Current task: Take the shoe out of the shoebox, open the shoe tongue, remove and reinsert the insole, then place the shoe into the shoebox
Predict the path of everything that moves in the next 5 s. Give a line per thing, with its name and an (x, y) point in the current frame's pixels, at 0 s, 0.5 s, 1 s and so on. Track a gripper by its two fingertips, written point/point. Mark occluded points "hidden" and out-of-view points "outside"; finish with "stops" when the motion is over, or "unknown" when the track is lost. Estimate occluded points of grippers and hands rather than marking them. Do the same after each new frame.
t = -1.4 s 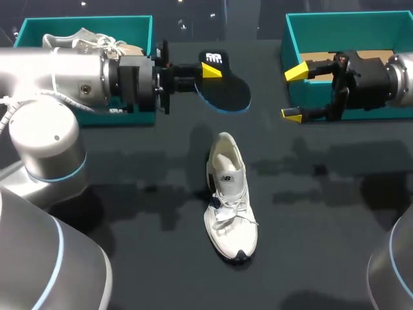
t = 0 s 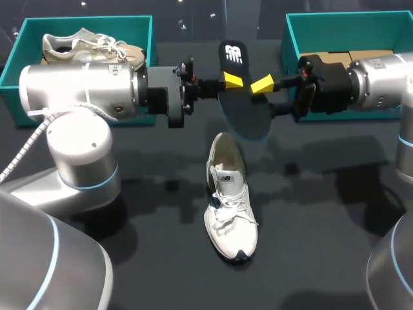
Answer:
black insole: (243, 94) (247, 93) (251, 91) (255, 90) (258, 90) (251, 92) (244, 94) (239, 95) (234, 98) (230, 99) (226, 100)
robot's left gripper: (242, 86)/(241, 88) (245, 86)/(245, 88) (246, 85)/(246, 87) (229, 81)/(222, 106) (220, 77)/(211, 114) (206, 78)/(197, 120) (207, 95)/(198, 131) (196, 126)/(193, 154) (191, 137)/(189, 166) (192, 140)/(190, 168) (197, 144)/(194, 171)
robot's right gripper: (250, 91)/(249, 109) (244, 94)/(243, 106) (242, 100)/(242, 101) (249, 97)/(249, 98) (253, 92)/(253, 94) (247, 93)/(247, 94) (239, 104)/(239, 105) (235, 107)/(235, 108) (230, 111)/(230, 112) (227, 111)/(227, 112) (215, 116)/(215, 116)

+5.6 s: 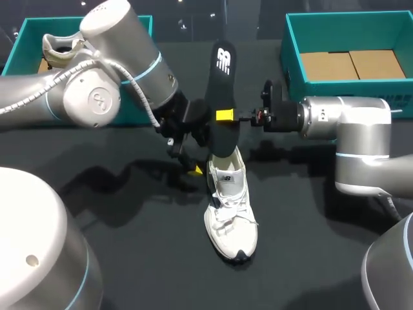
black insole: (223, 101) (223, 100) (221, 99) (222, 104) (223, 108) (223, 112) (225, 122) (226, 133) (226, 141) (227, 138) (228, 138)
robot's right gripper: (216, 117)/(215, 117) (216, 116)/(216, 116) (215, 117)/(215, 117) (216, 119)/(215, 119) (216, 123)/(216, 123) (217, 131)/(217, 130) (218, 140)/(218, 140) (220, 156)/(220, 156) (219, 162)/(219, 161) (219, 158)/(218, 156) (215, 142)/(214, 140)

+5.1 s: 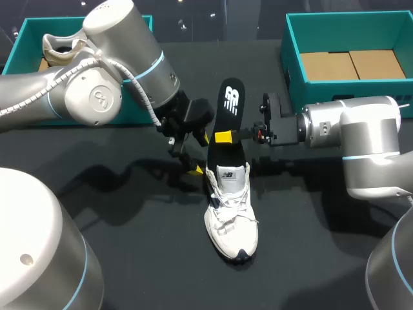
black insole: (228, 138) (228, 152) (228, 160) (228, 161) (228, 170) (228, 179) (228, 180) (229, 187) (229, 191) (230, 198) (230, 200)
robot's right gripper: (214, 139)/(214, 138) (214, 151)/(214, 151) (213, 161)/(213, 161) (216, 144)/(218, 143) (217, 148)/(217, 148) (216, 163)/(217, 163) (221, 146)/(222, 146) (219, 162)/(220, 162) (218, 151)/(220, 151) (219, 154)/(220, 154) (220, 157)/(222, 157)

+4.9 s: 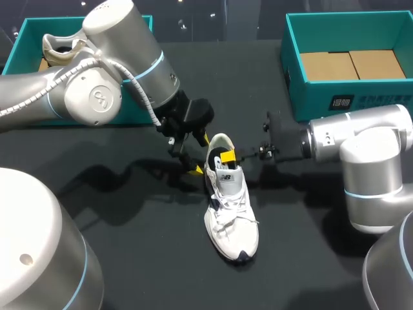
robot's left gripper: (205, 148)/(199, 174) (202, 144)/(195, 170) (183, 135)/(170, 160) (154, 112)/(133, 135) (152, 105)/(130, 128) (132, 88)/(105, 108) stops
robot's right gripper: (221, 159)/(221, 159) (222, 148)/(226, 149) (239, 141)/(245, 143) (262, 131)/(266, 133) (271, 127)/(271, 127) (248, 134)/(248, 134) (241, 139)/(241, 139) (231, 142)/(231, 142) (225, 157)/(225, 157) (222, 159)/(222, 159) (223, 167)/(223, 167)

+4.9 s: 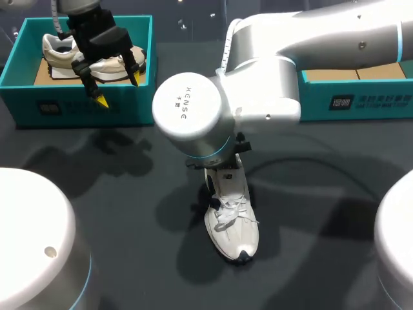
robot's right gripper: (224, 166)/(224, 166) (226, 165)/(226, 165) (231, 171)/(231, 171) (228, 164)/(228, 164) (230, 174)/(230, 174) (219, 163)/(219, 163) (223, 175)/(223, 175) (225, 165)/(225, 165) (222, 170)/(232, 167) (213, 174)/(237, 168) (208, 175)/(243, 168)

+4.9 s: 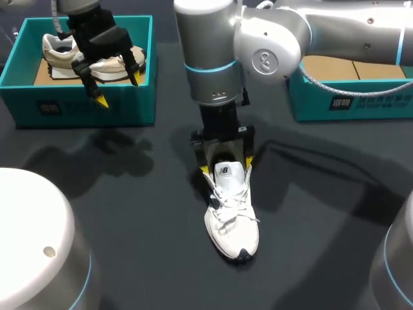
robot's right gripper: (209, 175)/(243, 167) (210, 177)/(245, 170) (211, 177)/(245, 171) (215, 177)/(244, 172) (215, 186)/(252, 181) (224, 198)/(253, 195) (223, 187)/(236, 185) (221, 182)/(232, 180) (222, 179)/(234, 175) (218, 172)/(231, 167) (208, 170)/(232, 145)

